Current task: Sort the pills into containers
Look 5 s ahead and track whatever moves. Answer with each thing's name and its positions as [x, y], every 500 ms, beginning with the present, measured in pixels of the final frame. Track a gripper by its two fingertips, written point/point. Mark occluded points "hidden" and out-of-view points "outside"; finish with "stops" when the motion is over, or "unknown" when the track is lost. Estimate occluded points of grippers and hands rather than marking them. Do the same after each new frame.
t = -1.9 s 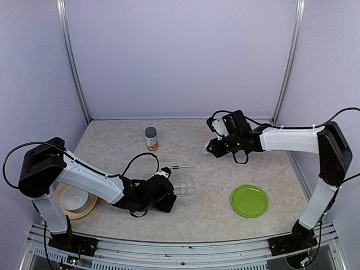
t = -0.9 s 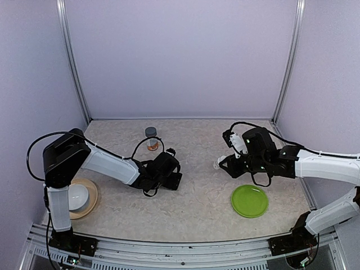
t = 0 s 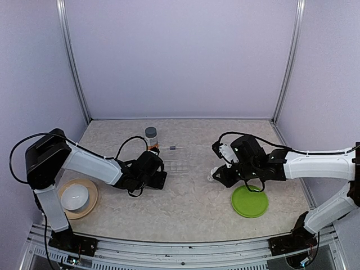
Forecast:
small white pill bottle: [213, 175] [195, 191] [194, 192] [193, 192] [193, 192] [193, 192] [193, 192] [196, 188] [202, 191] [206, 198] [206, 195]
white bottle cap: [215, 170] [196, 186] [194, 187] hidden hidden hidden hidden [195, 180] [197, 184] [201, 192] [200, 190]
robot's left gripper: [142, 170]/[163, 176] [139, 166]/[161, 172] [146, 166]/[167, 174] [181, 167]/[199, 181] [186, 178]/[199, 190] [189, 183]/[197, 192] [191, 187]/[196, 191] [192, 182]/[196, 187] [199, 184]/[201, 190] [203, 190]/[203, 199] [203, 188]/[203, 197]
robot's right gripper: [214, 176]/[219, 173] [196, 193]/[200, 189] [189, 195]/[202, 181] [215, 182]/[233, 170] [220, 178]/[239, 168] [219, 178]/[239, 169] [219, 178]/[238, 169] [211, 191]/[223, 177] [210, 200]/[208, 183] [213, 204]/[204, 189] [211, 201]/[201, 189]

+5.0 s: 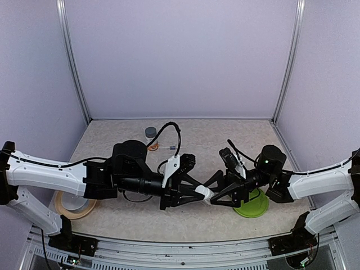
small white pill bottle: [206, 195] [208, 191] [207, 192] [207, 190] [209, 194] [209, 195] [208, 193] [209, 187] [212, 177] [215, 167] [212, 161]
white bottle cap: [200, 190] [200, 187] [200, 188] [199, 186] [201, 191] [201, 192] [201, 190] [202, 184] [205, 172] [208, 162] [207, 155]
robot's left gripper: [203, 188]/[203, 197] [202, 184]/[203, 193] [202, 186]/[203, 194] [201, 179]/[205, 201] [202, 179]/[201, 201] [204, 184]/[202, 200] [204, 188]/[202, 199] [201, 184]/[202, 192] [204, 175]/[210, 188] [205, 154]/[211, 171] [214, 151]/[220, 164]
robot's right gripper: [211, 201]/[201, 189] [209, 200]/[201, 193] [208, 200]/[202, 195] [206, 197]/[203, 191] [210, 202]/[206, 197] [211, 203]/[206, 197] [211, 203]/[206, 198] [207, 195]/[205, 188] [209, 184]/[210, 177] [211, 176]/[211, 168] [207, 170]/[208, 164]

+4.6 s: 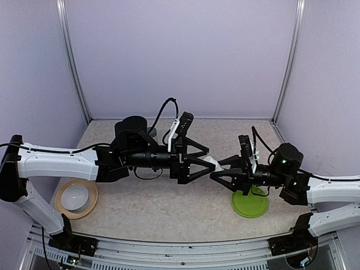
small white pill bottle: [215, 166] [211, 160] [211, 159] [215, 158] [216, 159] [216, 160] [212, 165] [206, 164] [206, 162] [210, 159] [211, 159]
white bottle cap: [208, 161] [206, 154] [207, 154] [211, 152] [212, 152] [212, 153] [208, 159] [201, 158] [201, 157] [205, 154] [206, 152]
robot's left gripper: [208, 151]/[214, 168] [214, 150]/[221, 163] [213, 149]/[221, 162] [210, 150]/[216, 160] [209, 149]/[212, 154] [209, 149]/[212, 153] [206, 144]/[215, 153] [209, 147]/[216, 158] [210, 149]/[216, 158] [208, 151]/[214, 159] [205, 150]/[209, 155]
robot's right gripper: [211, 175]/[211, 167] [207, 169]/[208, 162] [208, 166]/[210, 161] [212, 164]/[214, 159] [211, 166]/[214, 160] [211, 166]/[213, 161] [209, 171]/[210, 165] [202, 171]/[204, 165] [202, 170]/[204, 164] [207, 165]/[209, 159] [207, 166]/[209, 161]

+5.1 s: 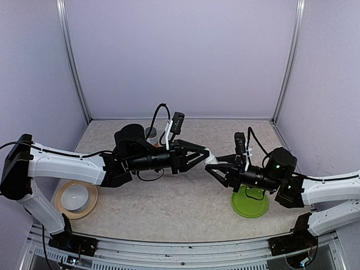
small white pill bottle: [211, 160] [211, 160] [210, 160] [211, 160] [215, 156] [215, 156] [214, 155] [211, 155] [204, 154] [198, 156] [194, 159]
white bottle cap: [206, 152] [205, 151] [203, 149] [191, 155] hidden hidden hidden hidden [165, 192] stops
robot's left gripper: [205, 150]/[209, 154] [205, 150]/[208, 153] [201, 146]/[204, 148] [188, 151]/[192, 153] [171, 176]/[176, 177] [164, 186]/[170, 189] [162, 190]/[170, 193] [158, 183]/[174, 190] [147, 169]/[168, 175] [137, 165]/[158, 170] [128, 162]/[149, 165]
robot's right gripper: [207, 166]/[209, 161] [207, 167]/[209, 161] [206, 168]/[209, 162] [207, 167]/[210, 161] [212, 162]/[215, 157] [211, 162]/[215, 156] [211, 161]/[215, 156] [208, 161]/[212, 156] [202, 160]/[205, 156] [194, 160]/[198, 156] [192, 164]/[195, 160]

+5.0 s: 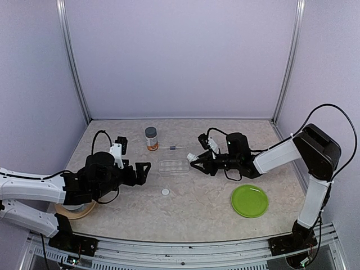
robot's left gripper: [128, 162]/[150, 164] [126, 163]/[147, 166] [132, 167]/[153, 173] [138, 166]/[157, 176] [132, 167]/[150, 177] stops
robot's right gripper: [192, 164]/[196, 160] [192, 168]/[195, 164] [192, 168]/[195, 165] [192, 168]/[195, 164] [192, 168]/[195, 164] [193, 168]/[196, 165] [192, 165]/[196, 161] [191, 167]/[195, 163] [190, 170]/[194, 166] stops

